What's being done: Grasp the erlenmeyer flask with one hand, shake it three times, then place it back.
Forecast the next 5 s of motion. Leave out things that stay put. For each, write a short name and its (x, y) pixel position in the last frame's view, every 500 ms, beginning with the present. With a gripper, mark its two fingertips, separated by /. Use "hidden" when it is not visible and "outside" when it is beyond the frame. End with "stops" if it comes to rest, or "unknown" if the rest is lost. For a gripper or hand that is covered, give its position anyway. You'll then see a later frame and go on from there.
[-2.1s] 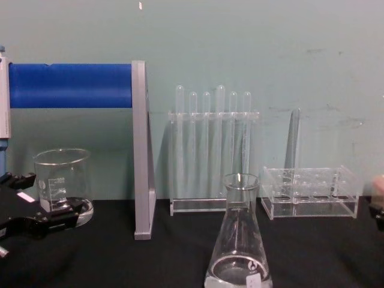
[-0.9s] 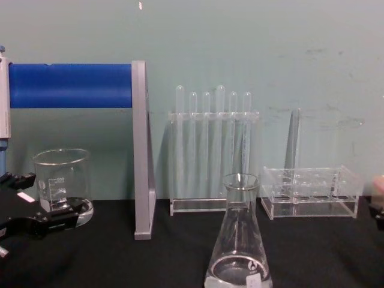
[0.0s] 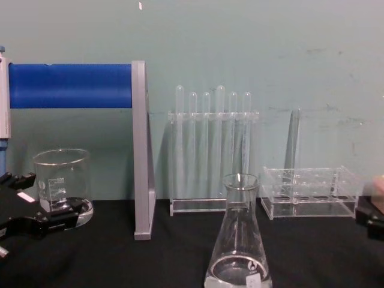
glass erlenmeyer flask: (239, 241) (239, 241) (239, 241) (239, 241) (239, 241) (239, 241) (240, 241) (241, 240) (243, 238) (252, 202) (256, 175)
robot's right gripper: (359, 211)/outside (318, 230)/(358, 204) (272, 240)/(311, 211) (238, 218)/(278, 191) (220, 211)/(260, 188) (215, 202)/(255, 182) (214, 202)/(255, 183) (221, 198)/(247, 186) (226, 194)/(245, 185) (238, 143)/(258, 135) (244, 122)/(264, 116)

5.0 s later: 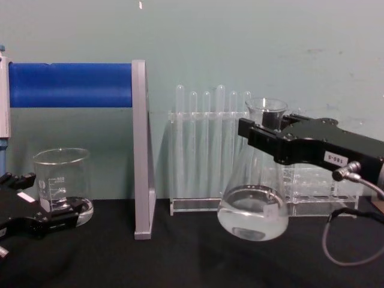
glass erlenmeyer flask: (256, 175) (254, 182) (207, 198) (160, 215) (153, 220) (201, 199) (270, 173) (329, 159) (299, 167) (237, 184) (178, 214)
robot's right gripper: (244, 122)/(264, 116) (242, 130)/(262, 123) (204, 135)/(226, 128) (138, 152)/(164, 141) (111, 164)/(138, 152) (180, 143)/(203, 134) (264, 119)/(285, 114) (319, 111)/(340, 108) (307, 115)/(329, 111) (221, 129)/(242, 123) (152, 156)/(177, 146)

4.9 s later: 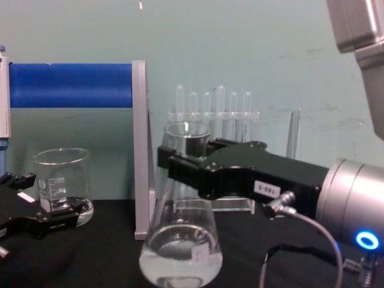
glass erlenmeyer flask: (182, 212) (165, 225) (231, 189) (297, 166) (326, 160) (282, 172) (223, 188) (197, 202) (226, 185) (295, 162) (326, 160)
robot's right gripper: (164, 150)/(188, 141) (140, 164)/(165, 153) (210, 135)/(232, 128) (291, 116)/(311, 111) (323, 113)/(344, 109) (274, 116)/(295, 111) (203, 131)/(225, 123) (167, 148)/(191, 137) (208, 131)/(230, 123) (284, 114)/(305, 109) (316, 113)/(336, 108)

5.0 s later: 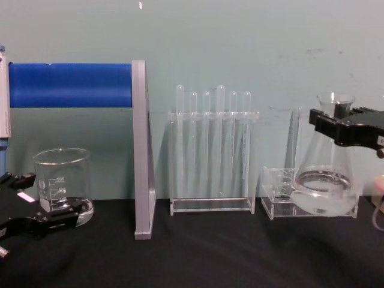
glass erlenmeyer flask: (326, 160) (305, 163) (268, 171) (254, 179) (247, 200) (243, 219) (241, 232) (239, 240) (238, 243) stops
robot's right gripper: (316, 113)/(336, 108) (296, 114)/(316, 109) (251, 121)/(272, 115) (240, 126)/(261, 120) (231, 151)/(251, 142) (227, 169)/(246, 161) (225, 187)/(243, 178) (223, 196)/(241, 187) (222, 199)/(241, 189) (221, 199)/(242, 189) (212, 203)/(251, 184)

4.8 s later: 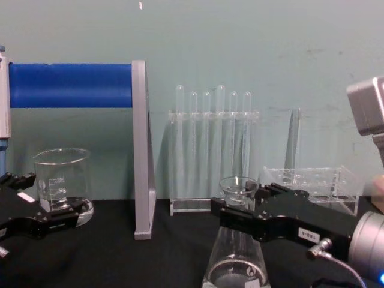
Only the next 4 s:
robot's right gripper: (215, 201)/(247, 185) (211, 204)/(252, 184) (225, 216)/(263, 190) (279, 201)/(316, 176) (317, 170)/(364, 155) (324, 190)/(371, 170) stops

